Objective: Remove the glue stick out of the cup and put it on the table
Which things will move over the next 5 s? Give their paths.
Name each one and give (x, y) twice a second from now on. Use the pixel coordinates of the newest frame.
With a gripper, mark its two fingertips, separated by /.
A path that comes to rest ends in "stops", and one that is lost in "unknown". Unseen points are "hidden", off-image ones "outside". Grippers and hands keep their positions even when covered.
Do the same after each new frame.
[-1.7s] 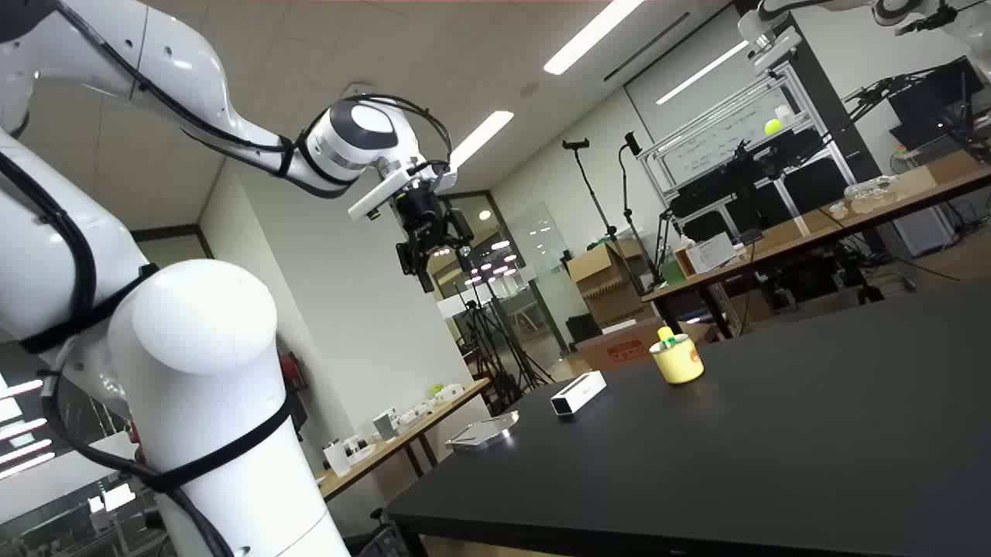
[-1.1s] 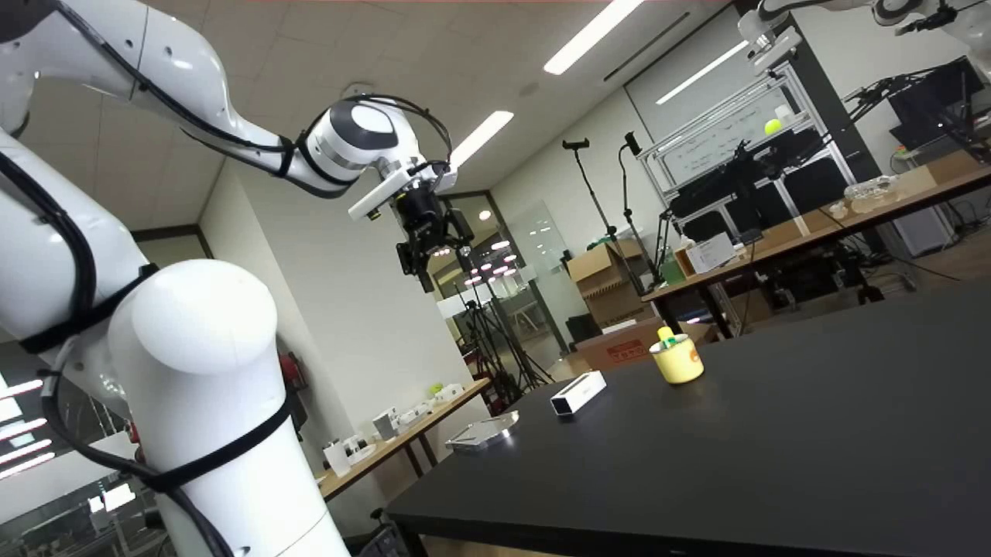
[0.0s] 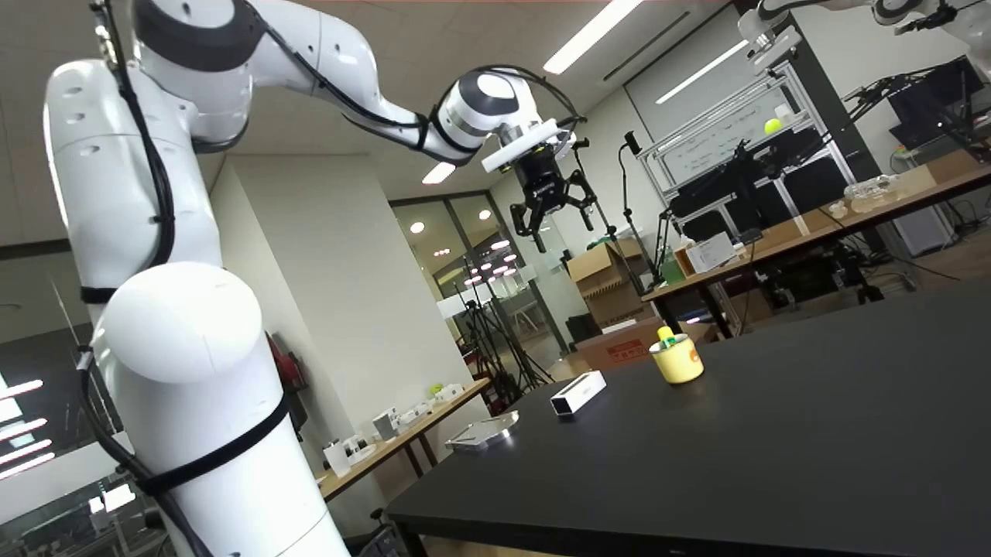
gripper: (590, 229)/(546, 251) (593, 232)/(550, 253) (620, 223)/(578, 246) (665, 229)/(625, 254) (668, 254)/(631, 276) (670, 254)/(633, 277) (676, 273)/(640, 294) (675, 300)/(640, 319) (676, 300)/(643, 318) (679, 311)/(646, 328) (680, 318)/(648, 335)

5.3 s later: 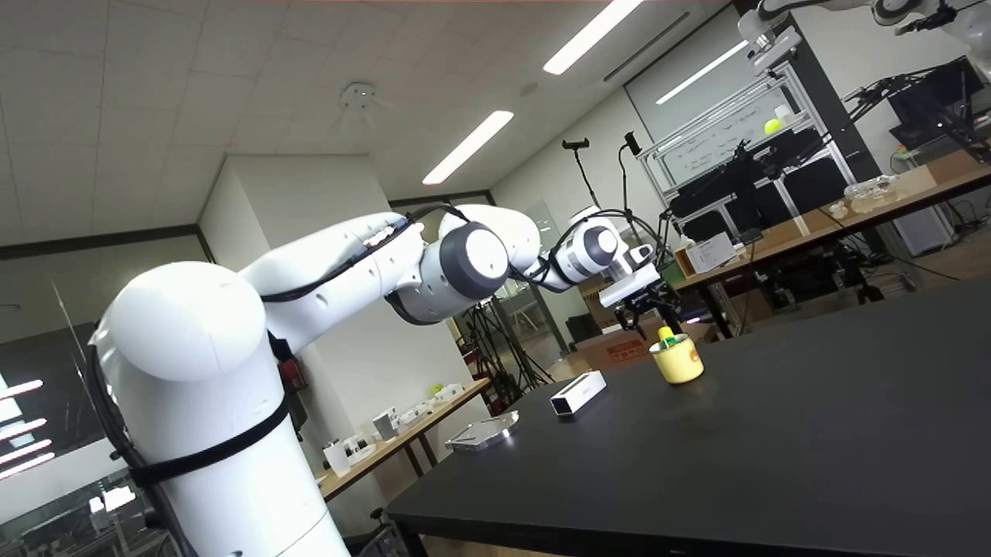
green and yellow glue stick: (674, 350) (673, 349) (669, 340) (650, 312) (630, 301) (626, 305) (625, 305) (623, 313) (617, 328) (625, 336) (632, 345)
gripper: (680, 321)/(648, 337) (675, 332)/(659, 340) (670, 323)/(659, 330) (650, 294)/(639, 300) (628, 285)/(617, 291) (623, 290)/(613, 296) (624, 290)/(613, 296) (619, 296)/(609, 303) (612, 314)/(603, 320) (617, 325)/(607, 330) (631, 331)/(620, 336)

